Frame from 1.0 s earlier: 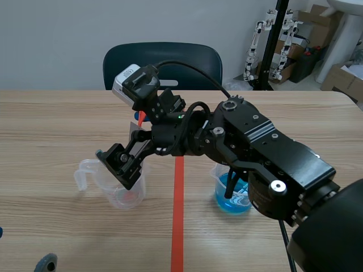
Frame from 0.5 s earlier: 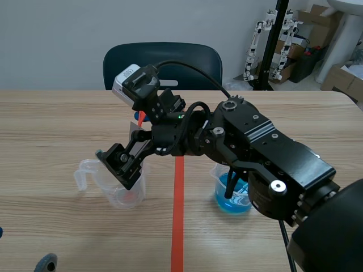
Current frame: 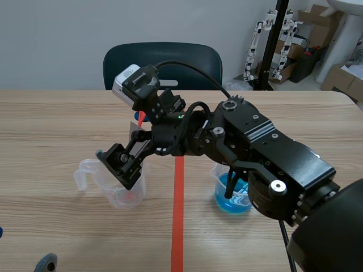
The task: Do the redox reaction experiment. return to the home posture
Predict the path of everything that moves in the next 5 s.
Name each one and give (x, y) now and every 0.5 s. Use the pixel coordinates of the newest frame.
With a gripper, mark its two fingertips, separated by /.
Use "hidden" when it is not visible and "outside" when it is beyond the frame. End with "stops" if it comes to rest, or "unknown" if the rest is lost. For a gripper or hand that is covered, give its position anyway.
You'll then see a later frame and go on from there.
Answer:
robot's left gripper: outside/(42, 257) outside/(41, 257) outside outside outside outside outside outside outside/(4, 102) outside/(25, 132) outside/(36, 150)
robot's right gripper: (104, 150)/(139, 116) (97, 139)/(135, 105) (101, 63)/(150, 33) (176, 64)/(227, 29) (255, 114)/(307, 74) (289, 107)/(352, 54) (291, 112)/(358, 60) (288, 141)/(355, 96) (285, 136)/(353, 86) (287, 161)/(352, 111) (288, 165)/(353, 115)

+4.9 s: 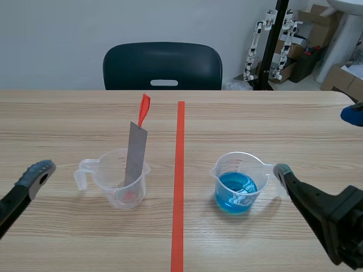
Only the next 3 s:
robot's right gripper: (289, 166)/(353, 116) (288, 154)/(353, 104) stops

